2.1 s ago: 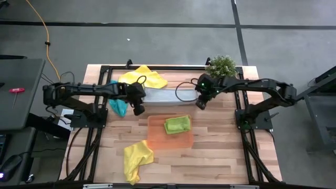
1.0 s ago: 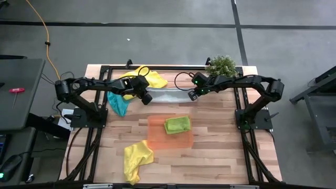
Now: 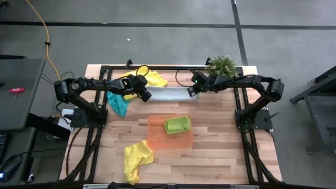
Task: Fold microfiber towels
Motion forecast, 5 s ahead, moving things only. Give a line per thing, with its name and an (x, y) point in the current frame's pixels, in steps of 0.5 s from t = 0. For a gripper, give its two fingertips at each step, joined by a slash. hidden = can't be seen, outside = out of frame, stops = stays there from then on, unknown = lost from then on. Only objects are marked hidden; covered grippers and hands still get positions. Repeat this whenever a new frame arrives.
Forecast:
robot's left gripper: (143, 86)/(145, 88) (144, 89)/(146, 93) (149, 92)/(151, 96) (148, 99)/(151, 102) (147, 104)/(149, 108) stops
robot's right gripper: (194, 88)/(197, 86) (198, 93)/(203, 89) (196, 99)/(201, 98) (194, 97)/(199, 97) (197, 99)/(202, 99) (192, 98)/(196, 99) (192, 96)/(197, 98) (195, 91)/(199, 94) (189, 93)/(194, 93) (189, 98)/(194, 98) (190, 97)/(193, 96)

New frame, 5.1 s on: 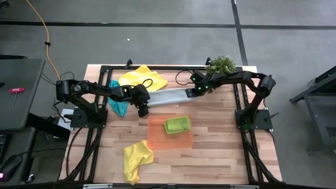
light grey microfiber towel: (170, 97) (181, 97) (183, 98) (179, 99) (177, 99) stops
translucent orange tray: (170, 132) (170, 132) (170, 132) (170, 132) (170, 132) (170, 132) (170, 132) (170, 132) (167, 132) (160, 134) (153, 135)
folded green towel: (177, 124) (177, 124) (177, 124) (177, 124) (177, 124) (177, 124) (177, 124) (177, 124) (175, 126) (169, 131) (163, 136)
robot's left gripper: (148, 104)/(149, 108) (157, 96)/(158, 101) (155, 96)/(156, 101) (157, 100)/(158, 105) (157, 100)/(159, 105) (158, 100)/(159, 105) (158, 100)/(159, 105) (158, 98)/(159, 103) (167, 103)/(165, 108) (168, 100)/(166, 105) (160, 91)/(159, 97)
robot's right gripper: (193, 96)/(194, 95) (207, 98)/(207, 98) (204, 96)/(204, 96) (186, 98)/(186, 98) (175, 100)/(175, 100) (173, 100)/(173, 100) (169, 99)/(172, 99) (173, 92)/(177, 91) (182, 93)/(186, 91) stops

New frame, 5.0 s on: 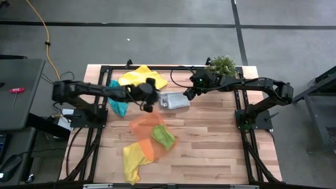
translucent orange tray: (153, 135) (153, 135) (153, 135) (153, 135) (153, 134) (154, 133) (160, 131) (166, 129) (171, 128) stops
folded green towel: (163, 136) (163, 136) (163, 136) (163, 136) (164, 134) (166, 131) (170, 127) (174, 123) (178, 120) stops
robot's left gripper: (160, 91)/(159, 97) (137, 107)/(137, 108) (133, 117)/(133, 117) (131, 120)/(131, 120) (127, 122)/(127, 122) (132, 125)/(132, 125) (142, 127)/(142, 127) (148, 139)/(148, 139) (149, 127)/(149, 127) (152, 103)/(152, 103) (152, 101)/(152, 101)
robot's right gripper: (183, 94)/(187, 92) (183, 95)/(187, 93) (193, 131)/(194, 128) (184, 146)/(184, 146) (174, 147)/(174, 147) (180, 134)/(180, 134) (188, 121)/(188, 121) (192, 128)/(192, 128) (190, 122)/(190, 122) (182, 116)/(182, 116) (185, 122)/(185, 122)

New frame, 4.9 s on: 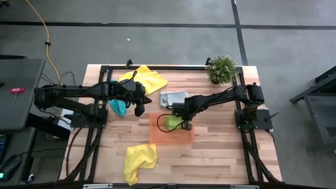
translucent orange tray: (172, 128) (172, 128) (172, 128) (171, 129) (169, 135) (169, 135) stops
folded green towel: (177, 121) (178, 122) (178, 122) (178, 124) (178, 132) (178, 133) (178, 133) stops
robot's left gripper: (152, 102)/(152, 102) (152, 101)/(152, 101) (152, 100)/(152, 100) (152, 100)/(152, 100) (152, 99)/(152, 99) (163, 101)/(163, 101) (166, 99)/(164, 104) (168, 99)/(165, 103) (168, 98)/(165, 102) (166, 98)/(164, 101) (166, 103)/(164, 105)
robot's right gripper: (185, 118)/(185, 118) (186, 125)/(186, 125) (181, 104)/(181, 104) (180, 111)/(180, 111) (185, 121)/(185, 121) (195, 106)/(195, 106) (195, 108)/(195, 108) (193, 106)/(193, 106) (193, 105)/(193, 105) stops

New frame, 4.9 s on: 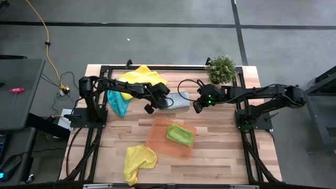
robot's left gripper: (165, 102)/(163, 105) (168, 101)/(165, 104) (166, 102)/(165, 104) (166, 101)/(166, 101) (165, 96)/(165, 97) (165, 91)/(165, 91) (163, 90)/(163, 90) (159, 92)/(159, 92) (158, 95)/(158, 95) (153, 94)/(151, 98) (164, 91)/(164, 93)

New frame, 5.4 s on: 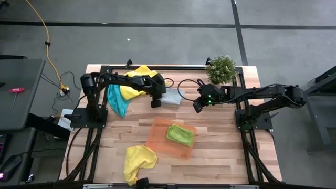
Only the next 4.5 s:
light grey microfiber towel: (171, 97) (170, 98) (170, 99) (170, 99) (170, 97) (180, 101) (169, 113) (165, 133) (164, 134) (171, 142)
robot's left gripper: (161, 97)/(161, 97) (158, 102)/(158, 102) (159, 104)/(159, 104) (159, 104)/(159, 104) (160, 101)/(160, 101) (154, 72)/(154, 72) (147, 67)/(147, 67) (147, 69)/(147, 69) stops
robot's right gripper: (193, 101)/(193, 101) (187, 103)/(188, 103) (175, 99)/(181, 102) (172, 99)/(177, 102) (176, 94)/(176, 94) (181, 99)/(181, 99) (171, 112)/(171, 112) (164, 128)/(164, 128) (168, 133)/(168, 133) (180, 143)/(180, 143)

